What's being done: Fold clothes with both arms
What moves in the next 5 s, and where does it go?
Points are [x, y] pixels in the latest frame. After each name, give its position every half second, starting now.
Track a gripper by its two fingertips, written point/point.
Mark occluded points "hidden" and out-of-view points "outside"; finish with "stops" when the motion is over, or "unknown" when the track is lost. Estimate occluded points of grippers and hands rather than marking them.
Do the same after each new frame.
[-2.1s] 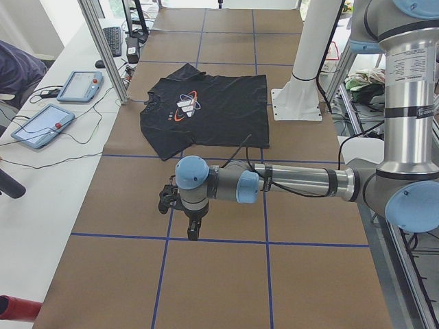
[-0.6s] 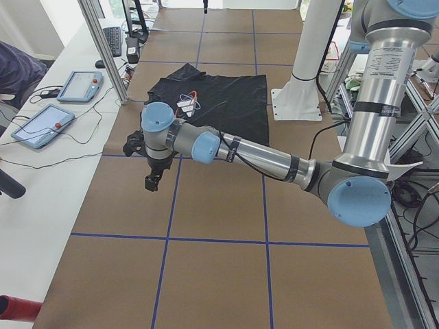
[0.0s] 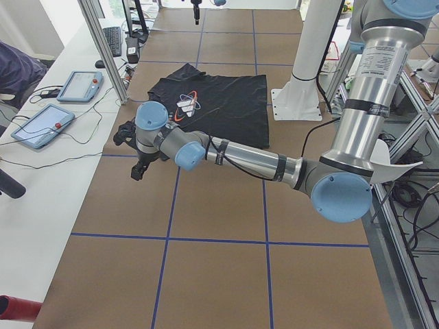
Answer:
robot's right gripper: [198, 25]/[197, 20] [190, 40]/[189, 34] [184, 55]/[183, 49] [187, 63]/[186, 57] [189, 65]/[188, 60] [189, 65]/[189, 62] [189, 66]/[189, 62] [189, 65]/[189, 63] [189, 64]/[189, 64] [186, 59]/[186, 59] [182, 60]/[182, 60]

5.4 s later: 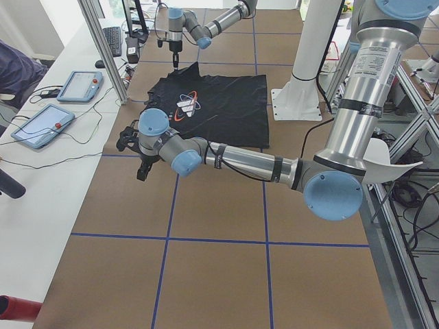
robot's left gripper: [144, 176]/[154, 157] [144, 176]/[154, 157] [144, 176]/[154, 157] [145, 171]/[154, 152] [156, 162]/[162, 144] [156, 158]/[161, 140] [157, 159]/[161, 143] [159, 160]/[162, 146] stops
robot's right gripper: [177, 73]/[177, 73] [169, 85]/[169, 85] [167, 87]/[167, 86] [161, 78]/[163, 72] [162, 61]/[164, 57] [172, 52]/[175, 49] [176, 50]/[179, 46] stops

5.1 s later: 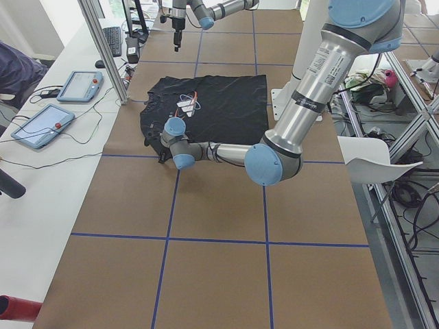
robot's left gripper: [161, 159]/[164, 148] [161, 159]/[164, 148] [162, 157]/[163, 151] [162, 153]/[162, 152] [167, 137]/[167, 137] [170, 119]/[170, 119] [166, 106]/[166, 106] [165, 102]/[165, 101] [167, 103]/[165, 93] [180, 108]/[176, 93] [196, 116]/[193, 99]
robot's right gripper: [177, 51]/[180, 47] [177, 51]/[180, 47] [177, 51]/[180, 47] [177, 51]/[180, 47] [178, 51]/[180, 47] [178, 51]/[180, 47] [178, 51]/[180, 47] [179, 51]/[181, 47] [179, 51]/[182, 48] [190, 46]/[193, 43] [213, 46]/[216, 43]

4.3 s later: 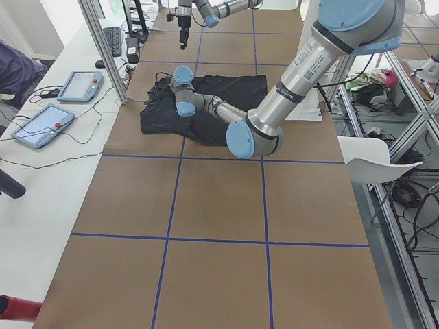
robot's left gripper: [175, 106]/[171, 91] [189, 112]/[186, 96] [201, 119]/[199, 102] [202, 121]/[201, 104] [203, 119]/[202, 102] [203, 119]/[202, 101] [202, 119]/[201, 101] [202, 120]/[201, 102] [202, 120]/[201, 102] [205, 124]/[204, 107] [226, 140]/[225, 123]
robot's right gripper: [184, 49]/[186, 46] [202, 44]/[205, 41] [229, 55]/[232, 51] [252, 68]/[252, 62] [262, 74]/[262, 68] [265, 76]/[264, 71] [266, 77]/[265, 73] [266, 79]/[266, 75] [265, 77]/[265, 77] [266, 74]/[266, 73] [265, 71]/[265, 71]

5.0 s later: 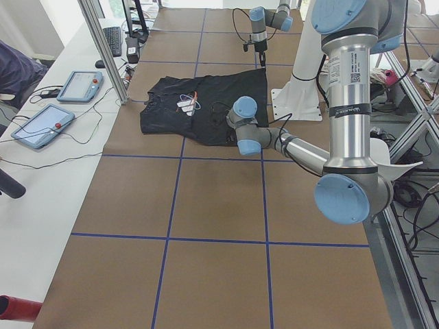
black printed T-shirt: [209, 108] [209, 108] [209, 108] [209, 108] [209, 108] [209, 108] [209, 108] [209, 108] [209, 108] [212, 106] [218, 103]
robot's left gripper: [225, 140]/[224, 122] [252, 146]/[248, 130] [264, 146]/[259, 130] [265, 147]/[260, 132] [267, 147]/[262, 133] [267, 146]/[263, 132] [267, 145]/[263, 133] [266, 144]/[263, 136] [265, 140]/[265, 140] [265, 133]/[265, 133] [271, 122]/[271, 122]
robot's right gripper: [265, 71]/[265, 71] [264, 69]/[264, 69] [264, 68]/[264, 68] [265, 67]/[265, 67] [264, 66]/[264, 66] [264, 66]/[264, 66] [265, 66]/[265, 66] [265, 66]/[265, 66] [265, 66]/[265, 66] [266, 66]/[266, 66] [270, 59]/[270, 59]

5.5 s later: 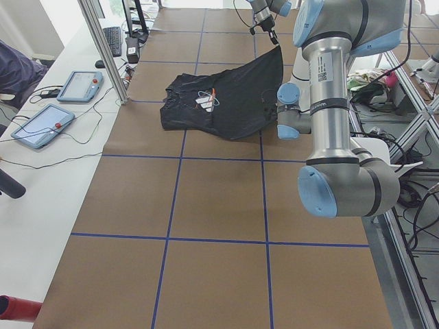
black printed T-shirt: [225, 99] [218, 100] [210, 101] [204, 101] [203, 101] [202, 100] [200, 99] [198, 99] [196, 98] stops
robot's left gripper: [283, 114]/[283, 114] [277, 104]/[276, 104] [250, 98]/[249, 98] [219, 112]/[219, 112] [202, 114]/[201, 114] [196, 111]/[195, 110] [187, 113]/[187, 113] [180, 117]/[180, 116] [176, 121]/[176, 121] [174, 121]/[173, 120] [173, 114]/[172, 114]
robot's right gripper: [280, 49]/[280, 49] [271, 46]/[271, 46] [249, 42]/[249, 42] [225, 46]/[225, 46] [207, 48]/[207, 48] [201, 50]/[201, 50] [195, 49]/[195, 49] [188, 49]/[188, 49] [184, 52]/[184, 52] stops

